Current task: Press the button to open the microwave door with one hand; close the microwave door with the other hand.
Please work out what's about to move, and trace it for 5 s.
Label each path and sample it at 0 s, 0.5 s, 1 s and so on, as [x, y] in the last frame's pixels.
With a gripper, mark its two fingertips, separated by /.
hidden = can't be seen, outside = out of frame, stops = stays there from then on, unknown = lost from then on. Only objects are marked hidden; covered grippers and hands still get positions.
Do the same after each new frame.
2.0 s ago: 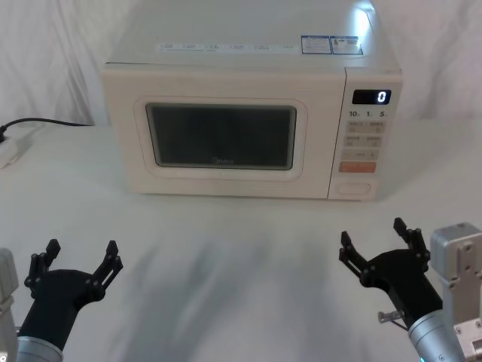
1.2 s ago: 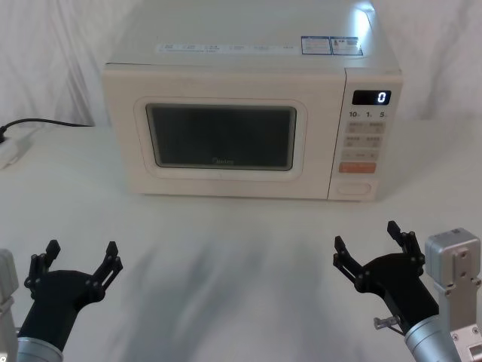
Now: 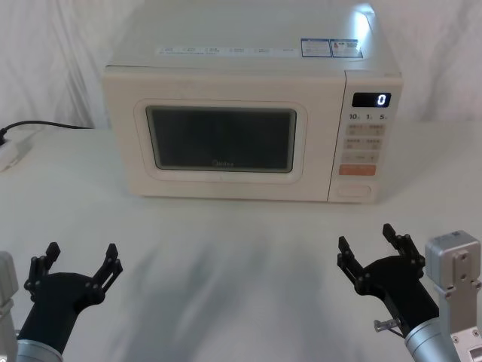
right gripper: [342, 239]/[386, 226] [354, 236]/[376, 230] [364, 236]/[370, 235] [367, 229]/[373, 227] [370, 220]/[376, 219] [366, 210]/[372, 209] [358, 202]/[363, 200] [350, 199]/[354, 197] [344, 197]/[349, 196] [344, 197]/[350, 196] [350, 194]/[355, 192]

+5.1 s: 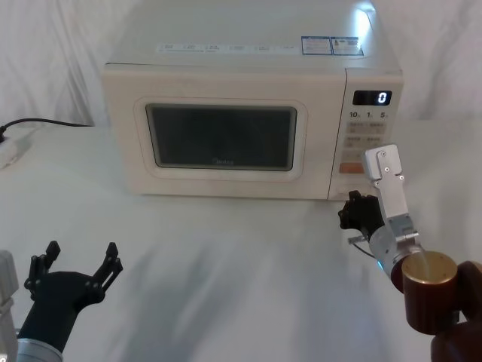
white microwave door: [226, 134] [226, 134] [226, 134] [226, 133] [225, 131] [224, 138] [224, 162] [188, 194] [152, 212] stops
right gripper: [352, 193]/[356, 192] [349, 188]/[354, 187] [352, 188]/[357, 187] [352, 186]/[357, 185] [350, 183]/[355, 183] [349, 183]/[354, 183] [348, 186]/[353, 186] [349, 187]/[355, 186] [351, 189]/[356, 189] [346, 193]/[351, 192] [365, 202]/[376, 200]

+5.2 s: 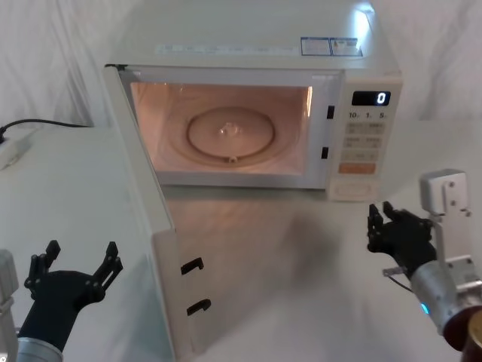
left gripper: [55, 243]/[112, 244] [55, 243]/[112, 244] [55, 243]/[112, 244] [55, 244]/[112, 245] [55, 244]/[112, 245] [55, 244]/[112, 245] [58, 244]/[109, 245] [64, 244]/[103, 244] [74, 246]/[90, 247] [78, 247]/[84, 248] [78, 247]/[84, 248]
right gripper: [372, 206]/[386, 203] [380, 211]/[415, 204] [381, 216]/[429, 204] stops

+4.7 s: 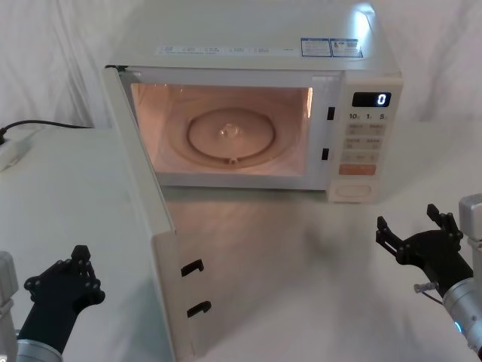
white microwave door: [152, 212] [152, 212] [152, 212] [152, 212] [160, 207] [179, 194] [198, 182] [213, 170] [223, 160] [226, 150] [227, 144]
left gripper: [78, 247]/[84, 248] [78, 247]/[84, 248] [81, 235]/[87, 236] [94, 208]/[100, 209] [116, 179]/[122, 180] [143, 161]/[149, 162] [171, 142]/[177, 144] [194, 128]/[200, 129] [212, 119]/[218, 120] [221, 108]/[226, 109] [223, 104]/[229, 105]

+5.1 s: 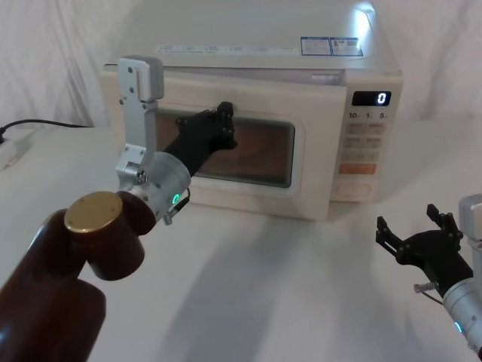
white microwave door: [227, 143] [227, 138] [226, 135] stops
left gripper: [224, 103]/[230, 104] [230, 96]/[236, 97] [232, 92]/[238, 92] [229, 90]/[235, 91] [225, 94]/[233, 96] [219, 100]/[232, 103] [193, 115]/[224, 132] [139, 150]/[187, 162] [103, 189]/[153, 196] [90, 217]/[139, 221] [85, 227]/[134, 230]

